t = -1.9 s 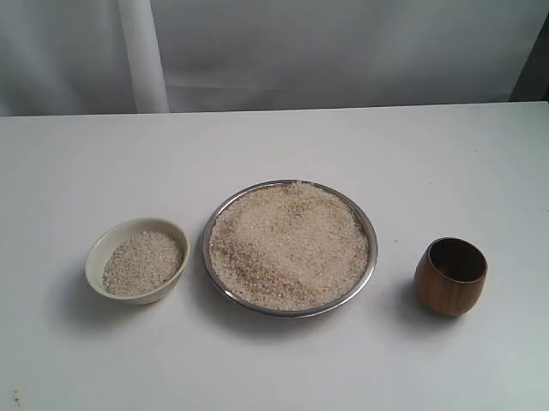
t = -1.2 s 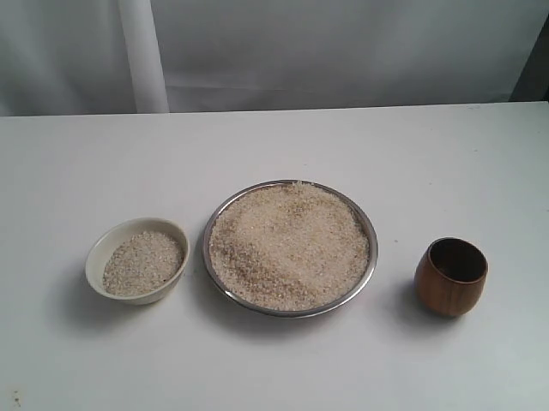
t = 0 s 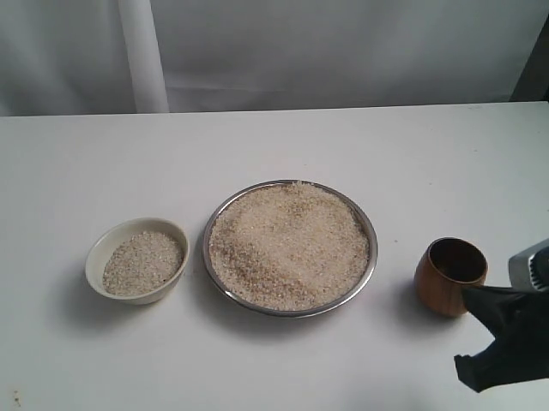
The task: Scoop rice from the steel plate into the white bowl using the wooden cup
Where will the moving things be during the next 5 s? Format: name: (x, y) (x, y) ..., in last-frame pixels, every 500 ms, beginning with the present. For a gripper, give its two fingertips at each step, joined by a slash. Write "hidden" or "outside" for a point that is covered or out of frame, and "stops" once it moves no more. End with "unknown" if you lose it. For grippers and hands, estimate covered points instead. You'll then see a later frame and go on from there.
wooden cup: (450, 277) (450, 277) (450, 277) (450, 277) (447, 274) (443, 272) (438, 266) (438, 266) (438, 264) (435, 255) (420, 217)
robot's right gripper: (475, 299)/(475, 299) (482, 345)/(482, 345) (463, 357)/(485, 345) (447, 317)/(515, 297) (439, 307)/(507, 286) (415, 294)/(477, 272) (396, 267)/(455, 248) (399, 271)/(453, 253) (400, 272)/(453, 254) (404, 282)/(457, 265) (402, 250)/(446, 205)

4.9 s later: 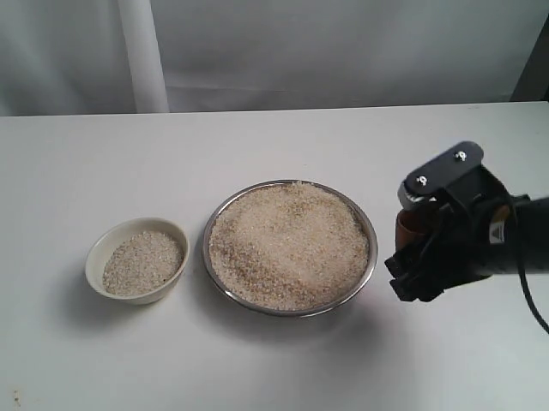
wooden cup: (429, 233) (386, 152) hidden hidden (332, 186) (327, 199) (329, 213) (325, 219) (308, 223) (292, 228) (280, 231)
steel plate of rice: (290, 247) (290, 247) (290, 247) (290, 247) (290, 247) (290, 247) (290, 247) (289, 248) (282, 249) (273, 250) (263, 250)
white bowl: (137, 260) (137, 260) (137, 260) (137, 260) (137, 260) (137, 260) (137, 260) (137, 260) (137, 260) (132, 260) (124, 260)
robot's right gripper: (399, 267)/(446, 229) (394, 185)/(402, 115) (374, 166)/(346, 113) (348, 185)/(316, 143) (355, 204)/(323, 165) (358, 219)/(327, 179) (353, 233)/(326, 189) (343, 248)/(321, 202) (324, 257)/(307, 208) (302, 266)/(290, 215) (280, 272)/(274, 221)

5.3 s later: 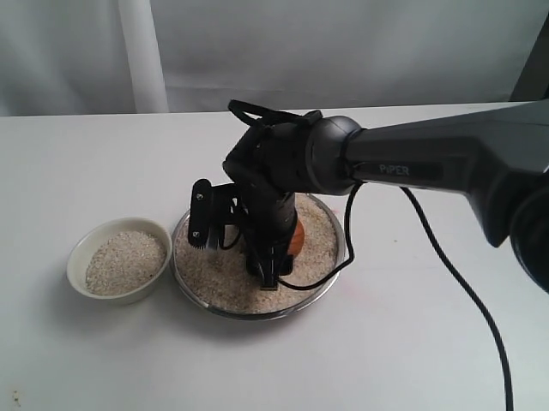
wooden cup: (273, 233) (265, 228) (268, 210) (208, 163) (153, 179) (138, 187) (137, 189) (137, 188) (121, 183) (124, 179) (141, 188)
robot's right gripper: (271, 271)/(271, 220) (256, 259)/(267, 208) (252, 238)/(269, 185) (204, 183)/(203, 122) (150, 212)/(128, 156) (163, 198)/(118, 159) (161, 200)/(110, 166) (158, 196)/(101, 169) (145, 186)/(82, 162) (147, 180)/(84, 156) (148, 224)/(130, 166)

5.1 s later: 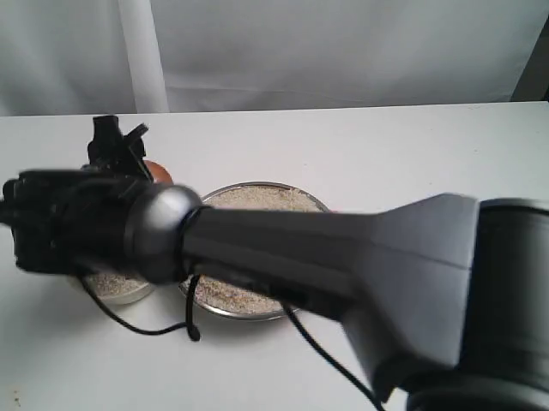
wooden cup: (144, 189) hidden hidden (305, 192) (291, 200) (277, 209) (261, 217) (250, 221) (246, 224) (243, 224) (238, 223)
robot's right gripper: (144, 215)/(134, 153) (251, 156)/(235, 95) (310, 181)/(281, 136) (335, 212)/(304, 172) (329, 218)/(299, 177) (298, 238)/(275, 194) (278, 249)/(257, 203) (260, 259)/(243, 211) (254, 262)/(245, 213) (247, 263)/(244, 213) (241, 261)/(242, 212)

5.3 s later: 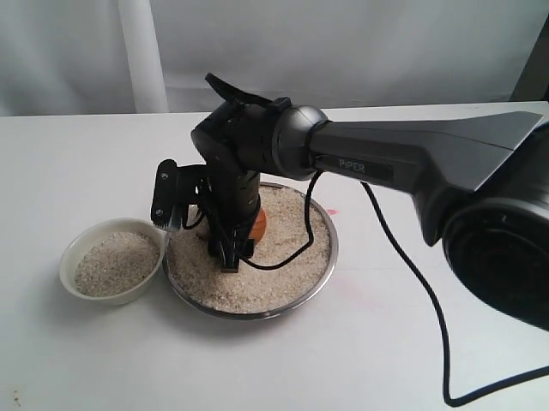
wooden cup: (235, 223) (222, 187) (193, 176) hidden hidden (122, 171) (112, 163) (104, 150) (103, 143) hidden hidden
robot's right gripper: (233, 258)/(235, 208) (217, 217)/(224, 162) (194, 224)/(195, 165) (145, 206)/(130, 145) (151, 208)/(102, 170) (145, 183)/(88, 151) (138, 173)/(77, 143) (131, 158)/(67, 131) (129, 147)/(63, 121) (163, 195)/(124, 148) (204, 157)/(197, 93)

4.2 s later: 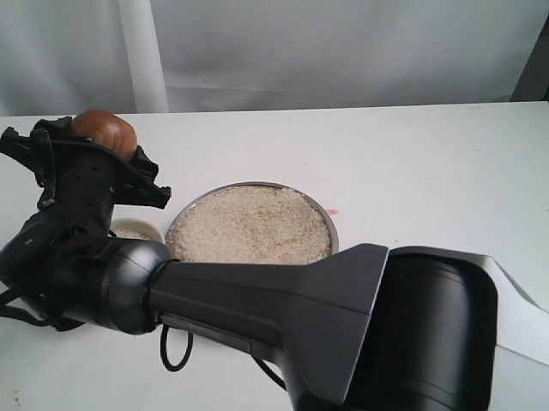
wooden cup: (104, 140) hidden hidden (286, 165) (291, 167) (281, 183) hidden hidden (241, 220) (233, 223) (234, 225)
robot's right gripper: (132, 147)/(67, 119) (175, 224)/(159, 168) (258, 127)/(242, 67) (303, 177)/(277, 135) (312, 189)/(286, 149) (301, 204)/(275, 164) (287, 227)/(262, 187) (275, 242)/(255, 198) (252, 254)/(237, 206) (241, 263)/(231, 215) (238, 265)/(235, 216)

